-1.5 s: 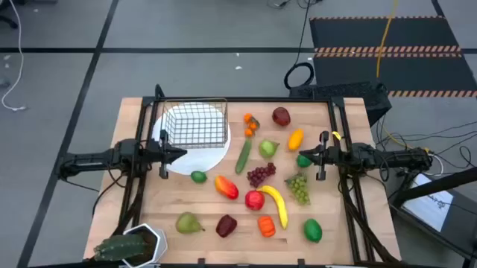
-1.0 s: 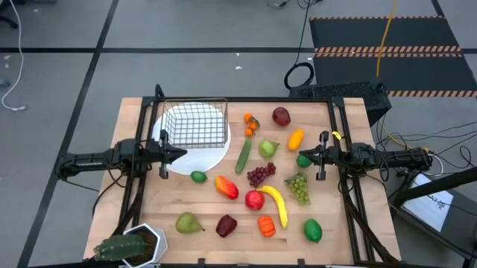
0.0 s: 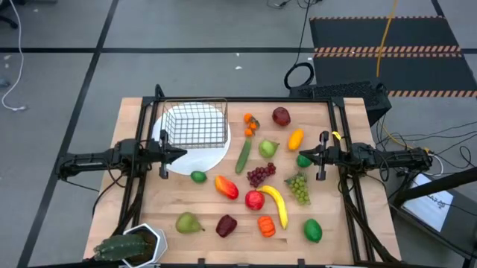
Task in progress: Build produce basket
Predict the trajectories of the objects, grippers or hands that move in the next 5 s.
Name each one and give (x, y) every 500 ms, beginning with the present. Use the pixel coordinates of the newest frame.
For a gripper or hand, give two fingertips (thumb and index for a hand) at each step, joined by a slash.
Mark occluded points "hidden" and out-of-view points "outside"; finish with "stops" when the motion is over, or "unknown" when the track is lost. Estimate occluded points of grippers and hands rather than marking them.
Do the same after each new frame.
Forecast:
robot's left gripper: (187, 153)/(187, 154) (187, 153)/(187, 154) (187, 153)/(187, 154) (187, 153)/(187, 154) (187, 153)/(187, 154) (187, 152)/(187, 153) (175, 141)/(175, 141) (170, 122)/(170, 122) (178, 110)/(178, 110) (194, 112)/(194, 113) (197, 112)/(197, 112)

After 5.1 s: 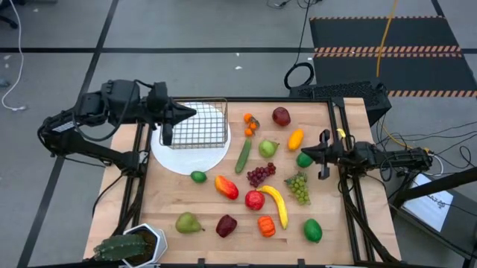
robot's left gripper: (197, 112)/(197, 112) (197, 112)/(197, 112) (197, 111)/(197, 113) (197, 112)/(197, 113) (198, 123)/(198, 125) (209, 173)/(209, 175) (208, 207)/(208, 213) (208, 218)/(204, 237) (199, 219)/(194, 239) (200, 220)/(195, 236) (197, 218)/(191, 231)
robot's right gripper: (300, 151)/(300, 151) (306, 138)/(306, 138) (299, 126)/(299, 126) (288, 127)/(288, 127) (289, 128)/(289, 128) (298, 140)/(298, 140) (302, 143)/(302, 143) stops

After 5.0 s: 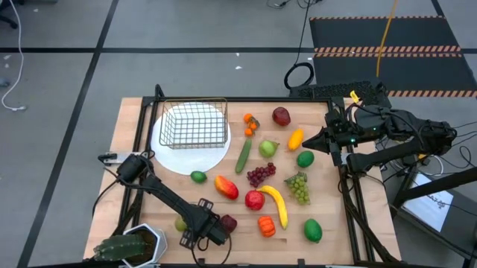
green pear: (187, 223) (191, 219) (195, 215) (201, 185) (194, 147) (188, 119) (187, 98) (188, 100) (186, 98) (183, 92) (184, 94)
robot's left gripper: (197, 218)/(191, 231) (197, 220)/(192, 228) (203, 211)/(200, 220) (214, 181)/(215, 192) (200, 131)/(205, 140) (191, 98)/(196, 105) (187, 79)/(188, 76) (188, 79)/(189, 78) (187, 75)/(191, 86) (187, 74)/(193, 89) (187, 73)/(192, 82)
robot's right gripper: (302, 145)/(302, 145) (302, 147)/(302, 147) (302, 146)/(302, 146) (302, 145)/(302, 145) (302, 145)/(302, 145) (301, 143)/(301, 143) (299, 130)/(299, 130) (295, 130)/(295, 130) (291, 128)/(291, 128) stops

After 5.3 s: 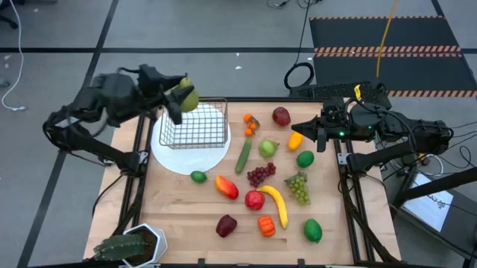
green pear: (185, 96) (198, 103) (203, 112) (207, 119) (209, 124) stops
robot's left gripper: (189, 78)/(196, 87) (198, 96)/(206, 102) (206, 105)/(213, 110) (213, 111)/(218, 117) (215, 112)/(221, 118) (212, 100)/(222, 109) (198, 87)/(206, 93) (194, 97)/(198, 100) (198, 106)/(200, 107) (201, 115)/(202, 115) (201, 116)/(202, 116)
robot's right gripper: (291, 127)/(291, 127) (291, 127)/(291, 127) (288, 126)/(288, 126) (281, 130)/(281, 130) (280, 134)/(280, 134) (281, 132)/(281, 132) (283, 121)/(283, 121) (290, 110)/(290, 110) (294, 116)/(294, 116) (291, 131)/(294, 127) (289, 124)/(300, 115)

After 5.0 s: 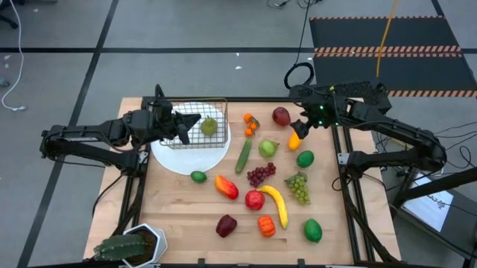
dark red apple: (281, 116) (281, 116) (281, 116) (279, 113) (278, 109) (277, 108) (277, 108) (280, 109) (294, 111) (307, 111) (316, 110)
human hand: outside outside outside outside outside outside (314, 261)/(319, 249) (312, 258)/(316, 247) (311, 256)/(315, 244) (322, 259)/(328, 248) (342, 264)/(348, 254)
robot's right gripper: (289, 124)/(300, 115) (281, 120)/(291, 109) (275, 122)/(285, 110) (279, 119)/(288, 111) (279, 119)/(284, 114) (276, 119)/(280, 116) (275, 108)/(282, 97) (273, 114)/(277, 100) (279, 115)/(282, 103) (279, 107)/(284, 97) (294, 106)/(305, 96)

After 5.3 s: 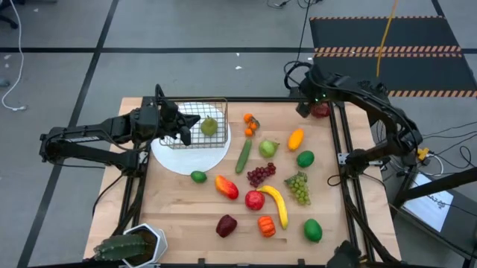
dark red apple: (320, 109) (322, 109) (322, 109) (325, 112) (326, 118) (326, 120) (326, 121) (325, 119) (322, 116) stops
robot's left gripper: (200, 117)/(201, 118) (205, 119)/(208, 121) (207, 117)/(211, 122) stops
robot's right gripper: (300, 108)/(309, 96) (308, 110)/(312, 94) (311, 116)/(316, 100) (310, 123)/(314, 108) (310, 126)/(313, 114) (311, 125)/(313, 116) (310, 113)/(323, 104) (316, 125)/(333, 118) (313, 125)/(330, 121) (308, 124)/(324, 120) (309, 122)/(324, 119)

